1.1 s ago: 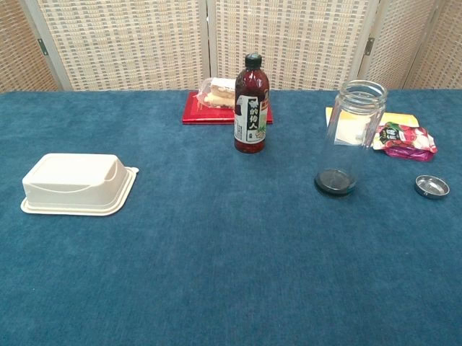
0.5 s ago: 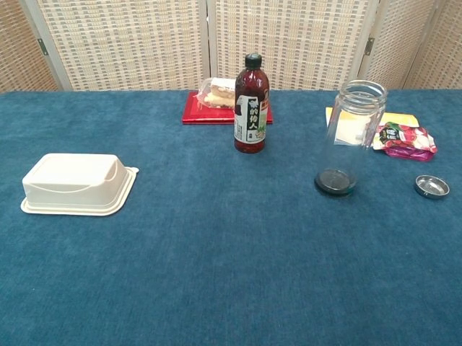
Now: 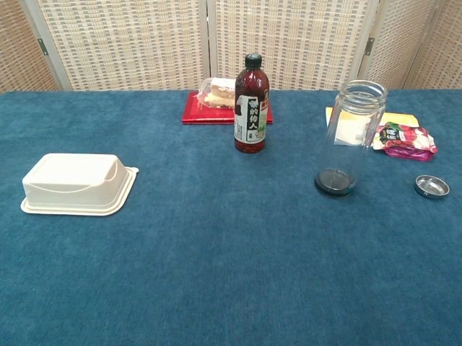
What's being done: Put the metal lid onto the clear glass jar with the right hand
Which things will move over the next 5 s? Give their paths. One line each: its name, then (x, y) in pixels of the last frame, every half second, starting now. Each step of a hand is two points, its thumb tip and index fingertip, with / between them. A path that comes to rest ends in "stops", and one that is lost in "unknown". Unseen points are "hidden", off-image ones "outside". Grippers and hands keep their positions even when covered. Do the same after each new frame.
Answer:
round metal lid: (432, 187) (432, 187) (432, 187) (432, 187) (432, 187) (432, 188) (430, 172) (435, 114) (398, 71) (368, 82) (365, 90)
right robot hand: outside outside (461, 174)/(458, 164) (458, 180)/(448, 171) (443, 185)/(438, 180) (432, 185)/(435, 181) (428, 168)/(432, 164) (432, 107)/(438, 102) (384, 76)/(390, 70) (367, 75)/(373, 70) (374, 83)/(375, 77)

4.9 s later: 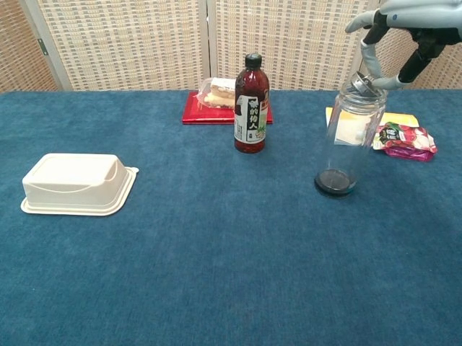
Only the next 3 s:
round metal lid: (366, 86) (361, 101) stops
right robot hand: (373, 83)/(378, 78) (375, 82)/(367, 74) (385, 82)/(371, 73) (393, 97)/(376, 91) (390, 112)/(373, 100) (387, 97)/(370, 89) (450, 77)/(434, 48)

